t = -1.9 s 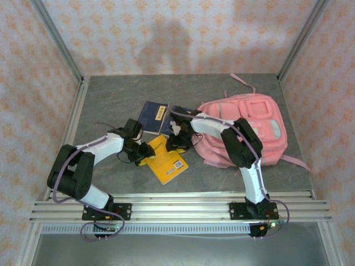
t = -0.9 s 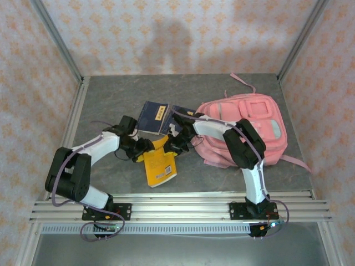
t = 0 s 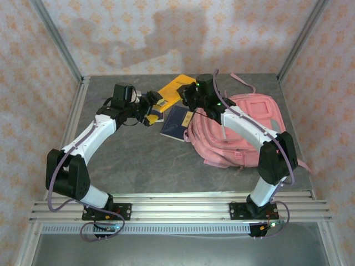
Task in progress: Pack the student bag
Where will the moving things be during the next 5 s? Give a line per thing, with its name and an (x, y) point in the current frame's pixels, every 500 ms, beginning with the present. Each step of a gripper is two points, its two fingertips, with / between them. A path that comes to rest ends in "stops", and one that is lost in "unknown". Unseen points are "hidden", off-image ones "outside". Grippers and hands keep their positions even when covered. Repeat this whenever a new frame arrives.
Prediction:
yellow book: (173, 93) (180, 91) (179, 98) (176, 108) (173, 117) (170, 121) (175, 120) (185, 114) (201, 112) (208, 110) (210, 111)
robot's left gripper: (157, 116)/(164, 101) (161, 101)/(164, 91) (169, 88)/(169, 84) (168, 91)/(168, 89) (158, 108)/(159, 106) (156, 113)/(157, 111) (158, 111)/(160, 109) (169, 108)/(170, 106) (191, 104)/(192, 102) (200, 100)/(200, 99) (201, 100)/(201, 99)
robot's right gripper: (177, 91)/(178, 93) (185, 93)/(185, 95) (191, 89)/(191, 91) (197, 92)/(204, 100) (210, 114)/(224, 114) (217, 124)/(219, 125) (221, 117)/(221, 117) (222, 114)/(222, 114) (219, 103)/(233, 107) (206, 103)/(220, 106) (215, 107)/(216, 107)

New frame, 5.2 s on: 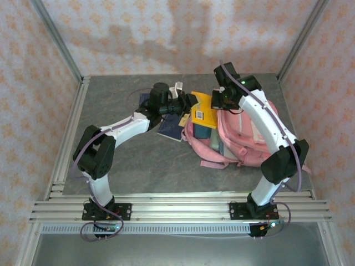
yellow book: (210, 111) (209, 113) (221, 120) (237, 125) (232, 129) hidden hidden hidden hidden hidden hidden
navy book with yellow label: (174, 124) (174, 124) (174, 124) (174, 124) (174, 124) (175, 124) (176, 124) (174, 129) (161, 149) stops
robot's left gripper: (200, 102)/(201, 101) (197, 104)/(198, 102) (212, 111)/(213, 110) (234, 123)/(240, 118) (211, 122)/(222, 117) (190, 114)/(202, 110) (167, 119)/(176, 115) (171, 131)/(181, 128) (153, 147)/(165, 143) (141, 162)/(150, 157) (140, 144)/(151, 139)
robot's right gripper: (220, 105)/(220, 105) (227, 99)/(227, 99) (225, 99)/(225, 99) (224, 100)/(224, 100) (225, 103)/(225, 103) (222, 105)/(224, 106) (211, 101)/(220, 102) (204, 109)/(211, 110) (178, 129)/(184, 129) (168, 125)/(172, 125) (178, 140)/(181, 140)

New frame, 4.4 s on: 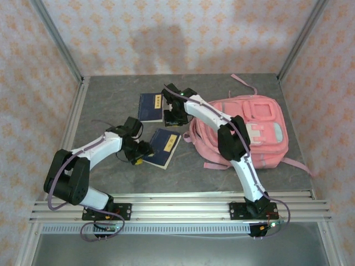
navy book with yellow label: (161, 149) (160, 148) (158, 148) (157, 148) (166, 150) (170, 149) (174, 142) (179, 132) (182, 126) (184, 126) (194, 112)
robot's left gripper: (142, 160)/(151, 155) (139, 144)/(150, 139) (142, 147)/(153, 143) (145, 147)/(155, 141) (154, 147)/(162, 139) (164, 145)/(168, 141) (163, 130)/(164, 129) (171, 119)/(171, 119) (180, 120)/(180, 119) (180, 120)/(181, 119) (169, 114)/(175, 104)
robot's right gripper: (169, 126)/(173, 125) (178, 138)/(181, 138) (174, 141)/(177, 141) (172, 138)/(175, 139) (174, 138)/(177, 139) (173, 138)/(176, 139) (175, 125)/(184, 128) (178, 111)/(190, 117) (183, 115)/(190, 122) (192, 114)/(192, 115) (209, 108)/(209, 108)

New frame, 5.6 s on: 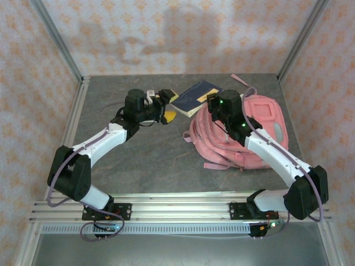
yellow book: hidden hidden hidden hidden hidden hidden (222, 134) (219, 132) (216, 130) (201, 134) (199, 132)
navy book with yellow label: (196, 98) (195, 97) (187, 101) (170, 115) (168, 120) (179, 114) (193, 106) (194, 107) (192, 110) (186, 120) (195, 124)
pink backpack: (239, 132) (239, 132) (239, 132) (238, 132) (235, 133) (234, 132) (232, 131) (230, 129) (228, 127) (217, 125) (213, 123)
robot's left gripper: (175, 111)/(178, 96) (184, 101)/(184, 97) (173, 104)/(173, 103) (158, 115)/(159, 115) (158, 118)/(159, 117) (166, 112)/(167, 111) (183, 105)/(183, 104) (190, 105)/(190, 104) (187, 111)/(187, 110) (172, 118)/(173, 117) (182, 123)/(183, 122)
robot's right gripper: (209, 96)/(209, 97) (208, 97)/(208, 97) (214, 89)/(220, 99) (216, 116)/(228, 119) (217, 119)/(217, 119) (223, 113)/(223, 113) (216, 97)/(229, 101) (205, 106)/(216, 109) (210, 94)/(210, 94) (192, 97)/(192, 97) (202, 91)/(202, 91)

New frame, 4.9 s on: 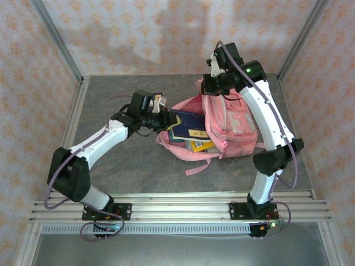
yellow book: (199, 132) (199, 131) (199, 130) (201, 129) (213, 127) stops
navy book with yellow label: (190, 125) (212, 121) (209, 125) (210, 126) hidden hidden hidden hidden hidden hidden hidden
navy book with yellow label: (151, 108) (151, 108) (151, 108) (151, 108) (151, 109) (151, 120) (153, 148) (152, 148) (152, 148) (155, 149) (158, 151)
pink backpack: (213, 123) (213, 123) (214, 123) (216, 123) (227, 125) stops
robot's left gripper: (179, 123)/(179, 122) (205, 119)/(206, 118) (194, 119)/(204, 114) (162, 104)/(172, 100) (156, 114)/(164, 111) (151, 127)/(160, 123) (155, 159)/(166, 155) (132, 149)/(144, 142) (135, 145)/(148, 140) (139, 150)/(150, 146) (148, 159)/(156, 155)
robot's right gripper: (203, 90)/(203, 90) (196, 92)/(196, 92) (202, 91)/(202, 91) (208, 93)/(208, 93) (209, 96)/(218, 97) (202, 109)/(212, 109) (190, 138)/(196, 138) (173, 142)/(180, 143) (169, 145)/(176, 146) (170, 141)/(179, 143) (169, 143)/(177, 146)

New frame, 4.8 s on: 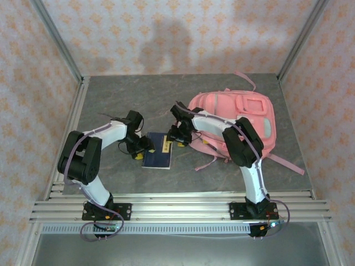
yellow book: (215, 127) (215, 127) (215, 127) (215, 127) (215, 127) (215, 127) (215, 127) (215, 127) (213, 130) (210, 132) (207, 134)
navy book with yellow label: (158, 151) (159, 150) (161, 150) (158, 144) (156, 121) (154, 99) (156, 95) (161, 100) (158, 106) (156, 113) (158, 116)
pink backpack: (229, 126) (229, 126) (229, 126) (229, 126) (229, 126) (229, 126) (229, 126) (229, 126) (226, 126) (223, 126) (220, 127)
robot's left gripper: (143, 156)/(152, 152) (150, 159)/(157, 156) (149, 160)/(155, 157) (141, 153)/(151, 150) (132, 137)/(145, 128) (138, 116)/(147, 104) (150, 97)/(152, 95) (150, 100)/(151, 99) (144, 112)/(146, 111) (144, 117)/(145, 116) (152, 117)/(153, 116)
robot's right gripper: (170, 142)/(178, 145) (167, 144)/(174, 146) (167, 145)/(170, 146) (164, 146)/(165, 147) (166, 113)/(166, 113) (163, 100)/(163, 100) (168, 100)/(168, 101) (176, 96)/(180, 104) (212, 106)/(223, 111) (207, 112)/(207, 112) (207, 110)/(207, 110)

